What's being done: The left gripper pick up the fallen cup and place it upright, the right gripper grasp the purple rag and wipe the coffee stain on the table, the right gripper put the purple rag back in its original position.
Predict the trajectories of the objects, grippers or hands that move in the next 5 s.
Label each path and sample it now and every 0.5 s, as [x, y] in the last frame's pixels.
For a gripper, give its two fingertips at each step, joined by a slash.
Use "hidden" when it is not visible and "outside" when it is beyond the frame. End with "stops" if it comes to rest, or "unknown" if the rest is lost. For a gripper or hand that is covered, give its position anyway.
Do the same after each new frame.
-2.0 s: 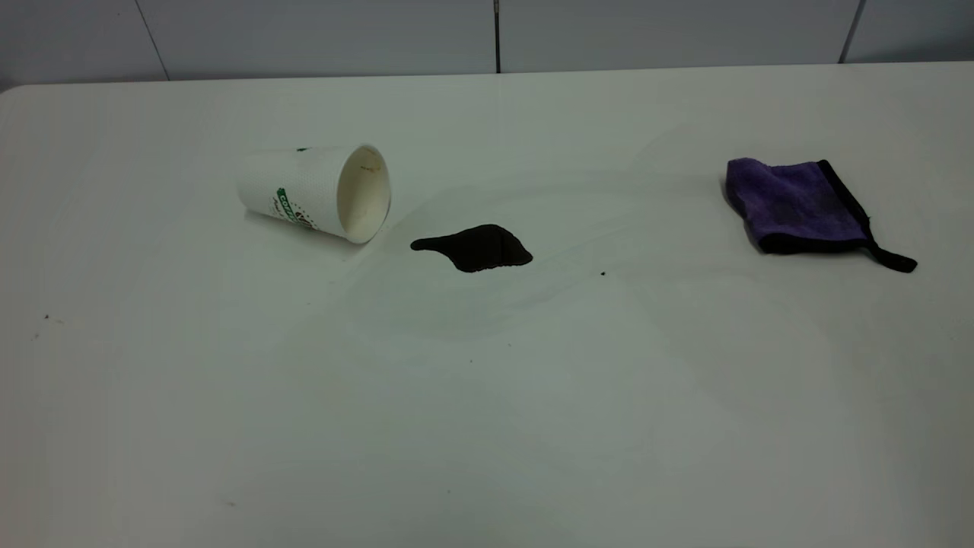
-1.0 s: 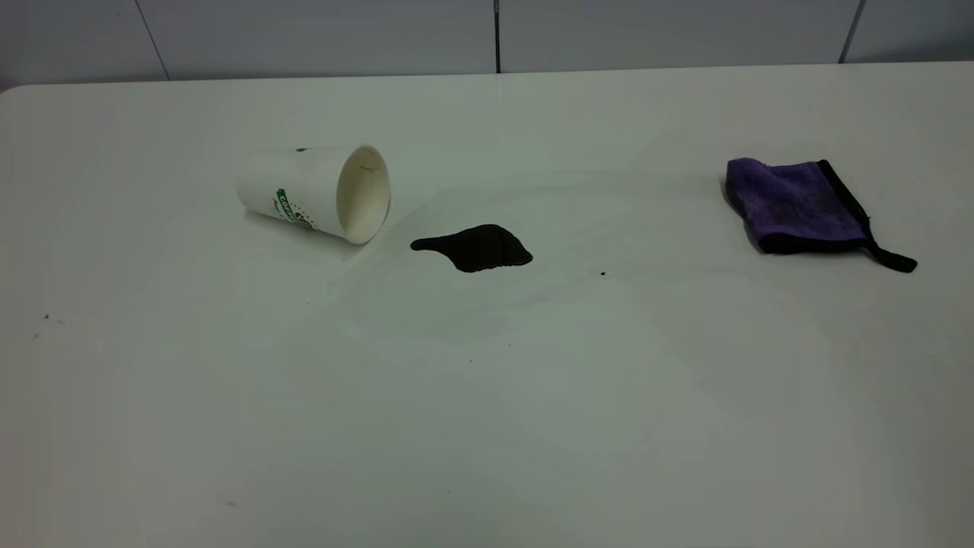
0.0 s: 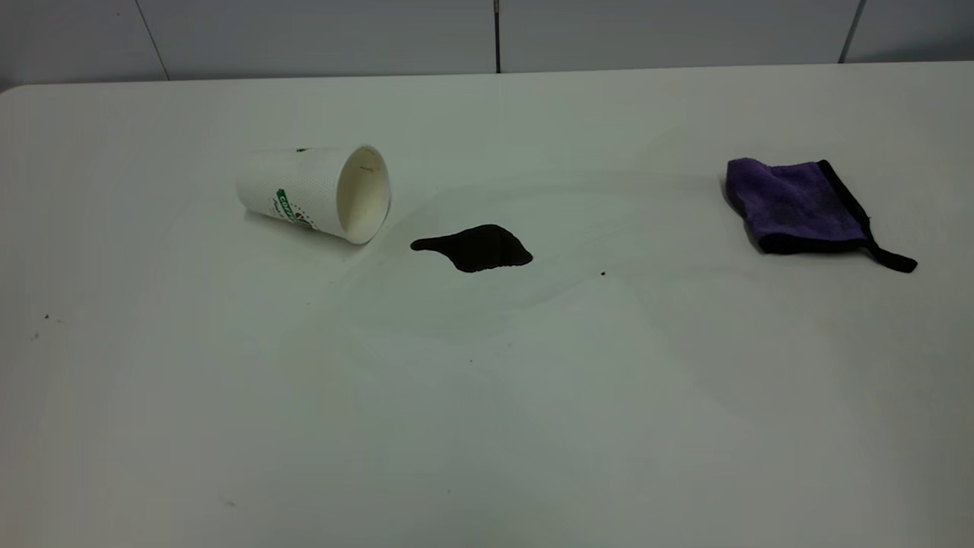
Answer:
white paper cup: [315, 192] [315, 192] [315, 192] [315, 192] [315, 192] [293, 192] [314, 48] [295, 53] [302, 116] [314, 150] [320, 164]
robot's left gripper: outside outside outside/[276, 44] [315, 64]/[376, 120] [325, 119]/[376, 170] [286, 144]/[310, 168] outside [236, 10]/[236, 10] [274, 118]/[277, 118] [269, 139]/[301, 138] outside

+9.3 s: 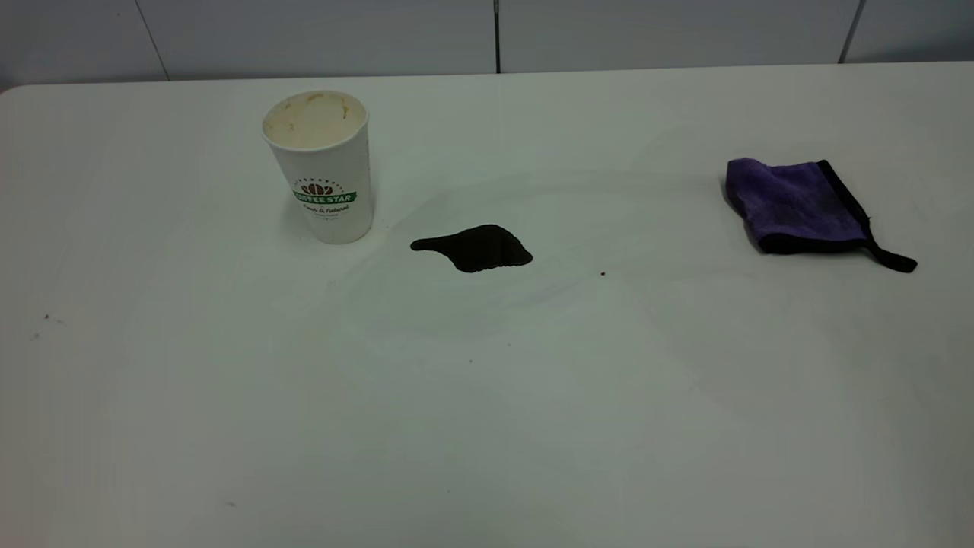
purple rag: [802, 209] [802, 209] [802, 209] [802, 209] [800, 209] [798, 209] [649, 236] [561, 233] [497, 230] [459, 234] [453, 225]
robot's right gripper: outside outside [919, 49]/outside [796, 137]/[856, 124] [755, 196]/[808, 184] [762, 211]/[787, 206] [619, 229]/[625, 229] [497, 199]/[503, 199] [474, 226]/[481, 227] [432, 241]/[439, 243] [421, 232]/[428, 233]

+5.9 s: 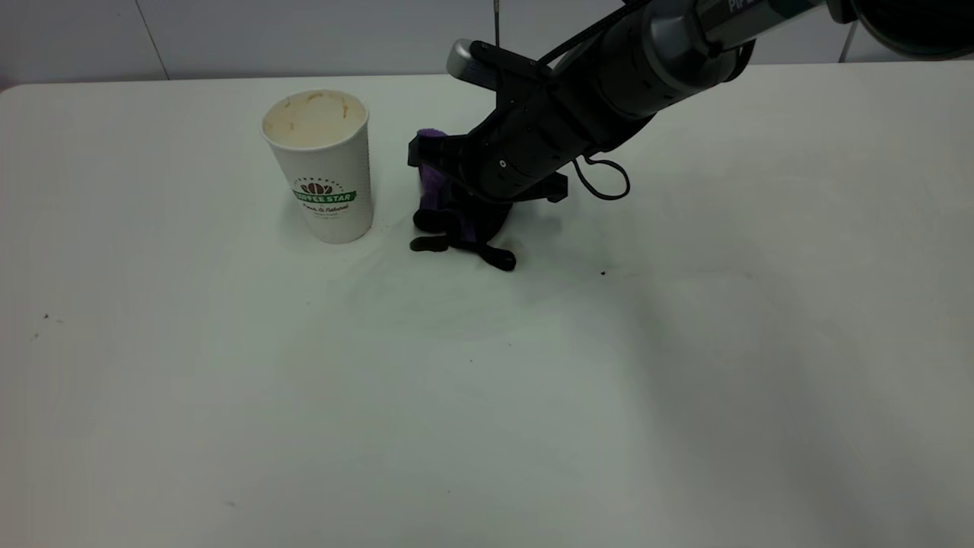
purple rag: [463, 196] [428, 223] [427, 231] [498, 216] [484, 246] [450, 262] [524, 217] [689, 197] [793, 198] [813, 199] [813, 199]
robot's right gripper: [441, 196]/[448, 198] [404, 232]/[411, 233] [396, 243]/[403, 245] [476, 211]/[483, 212] [493, 250]/[501, 249] [401, 261]/[409, 259] [465, 212]/[472, 211] [663, 198]/[671, 197] [785, 185]/[827, 183] outside outside

